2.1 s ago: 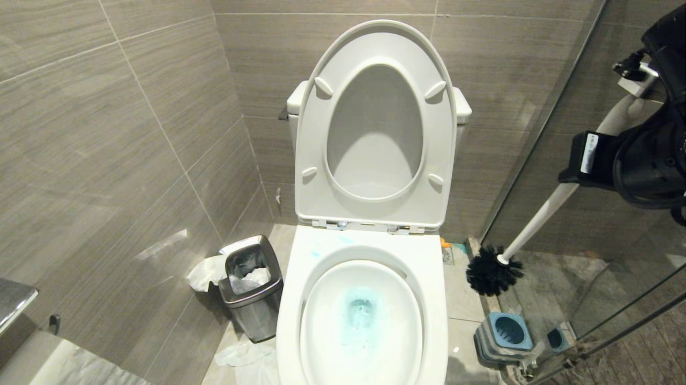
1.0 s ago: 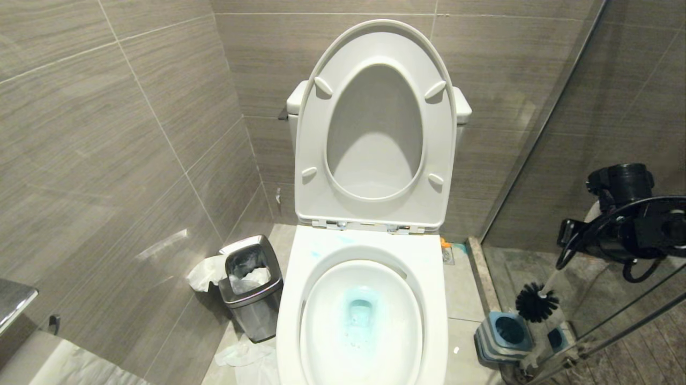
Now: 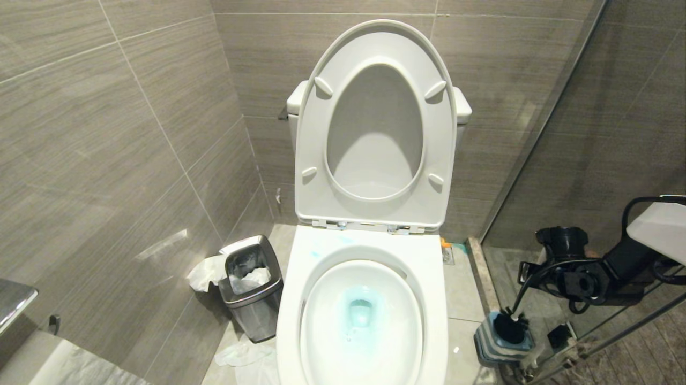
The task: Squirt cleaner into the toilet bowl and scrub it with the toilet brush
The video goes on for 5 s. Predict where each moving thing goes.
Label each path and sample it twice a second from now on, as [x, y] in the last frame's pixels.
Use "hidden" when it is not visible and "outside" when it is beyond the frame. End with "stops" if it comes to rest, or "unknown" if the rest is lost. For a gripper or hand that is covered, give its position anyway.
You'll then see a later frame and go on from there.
white toilet brush with black bristles: [527, 294] [526, 302] [527, 304] [532, 306] stops
robot's right gripper: [539, 277] [537, 293] [536, 297] [546, 307] [568, 280] [621, 250] [683, 286] outside outside outside outside

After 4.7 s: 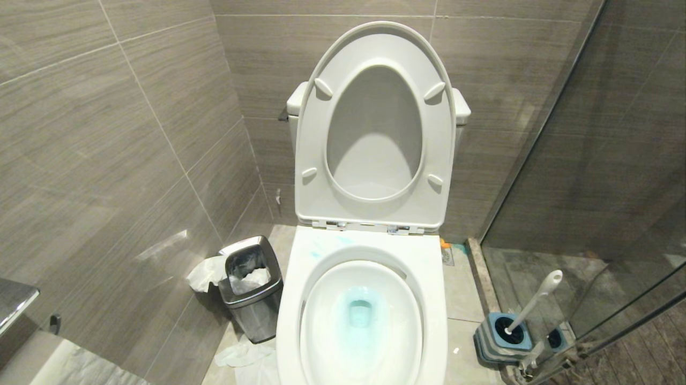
white toilet brush with black bristles: [533, 307] [533, 307] [533, 307] [533, 307] [533, 307] [533, 307] [533, 307] [534, 305] [537, 300] [547, 291] [560, 282]
white toilet seat: [375, 130] [375, 130] [375, 130] [375, 130] [375, 130] [375, 130] [375, 130] [376, 127] [377, 118] [382, 97] [390, 72]
white toilet lid: [376, 123] [376, 123] [376, 123] [376, 123] [376, 123] [376, 123] [376, 123] [377, 120] [378, 111] [384, 90] [391, 65]
chrome flush lever: [283, 114] [283, 114] [283, 114] [283, 114] [283, 114] [283, 114] [283, 114] [282, 111] [279, 102] [267, 74] [253, 40]
robot's left gripper: outside outside outside outside outside [116, 34] [146, 22] [152, 51] [140, 66] [141, 60] [155, 22]

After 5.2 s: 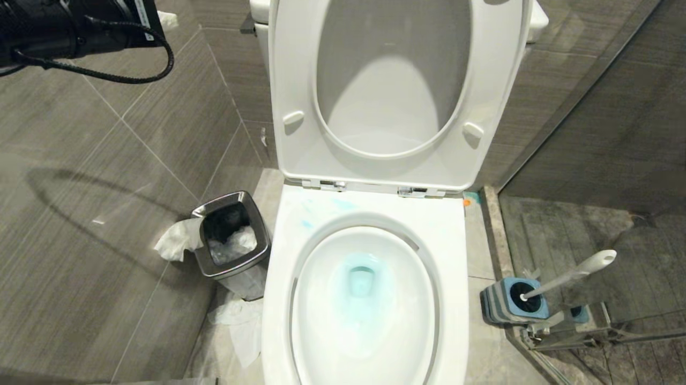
chrome flush lever: [248, 26] [241, 12] [241, 12] [241, 12] [241, 12] [241, 12] [243, 17] [247, 24] [249, 30] hidden hidden
robot's left gripper: [162, 20] outside outside outside outside [236, 7] [253, 30] [263, 44] [273, 50] [277, 59] [277, 63]

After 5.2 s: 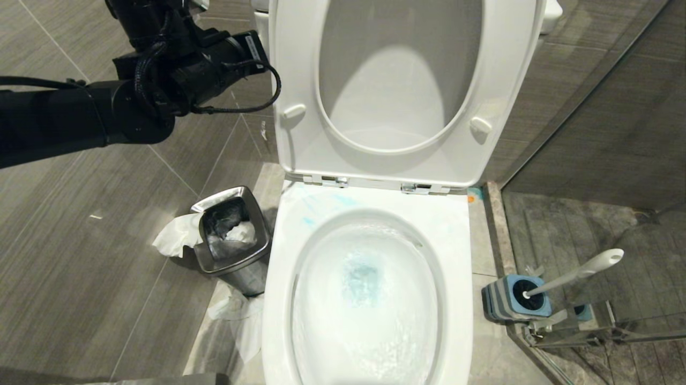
robot's left gripper: [278, 66] [278, 67] [247, 35] outside outside outside outside outside outside outside [265, 14]

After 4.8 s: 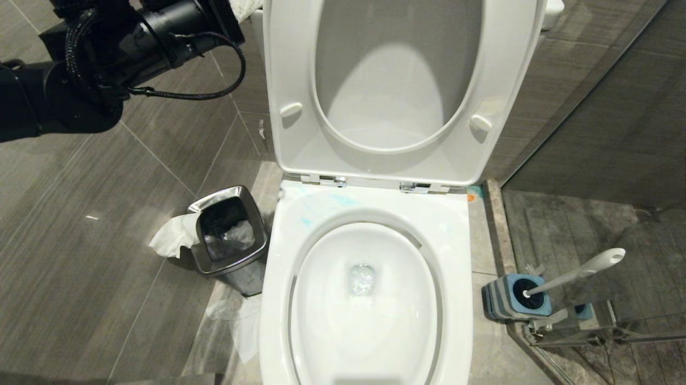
white toilet seat: [397, 53] [406, 57] [408, 58] [408, 58] [408, 58] [409, 59] [411, 61] [412, 66] [418, 73] [429, 102] [427, 185]
white toilet lid: [398, 48] [407, 51] [409, 51] [409, 51] [409, 51] [410, 52] [412, 55] [411, 56] [405, 52] [400, 49] [400, 49]
robot's left gripper: outside [269, 47] [258, 39] outside outside outside outside outside outside outside [271, 30]

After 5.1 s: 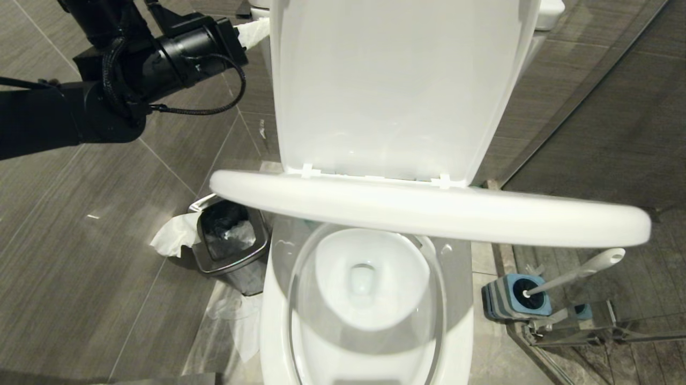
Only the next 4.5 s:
white toilet brush with black bristles: [569, 276] [569, 276] [569, 276] [569, 276] [569, 276] [564, 279] [558, 283] [551, 287] [543, 293] [542, 294]
white toilet seat: [427, 207] [413, 261] [409, 288] [404, 294] [399, 300] [393, 299] [387, 296] [381, 294] [377, 288] [375, 292]
white toilet lid: [400, 49] [405, 51] [415, 57] [421, 84] [427, 111] [417, 134] [405, 157] [393, 180] [385, 192] [384, 200]
chrome flush lever: [241, 12] [241, 12] hidden hidden [241, 12] [248, 27] [256, 44] [264, 62] [272, 84] [273, 87]
robot's left gripper: [273, 31] [273, 26] [263, 63] [237, 125] [195, 106] [130, 103] [107, 104] [105, 105] [126, 119] [216, 123]

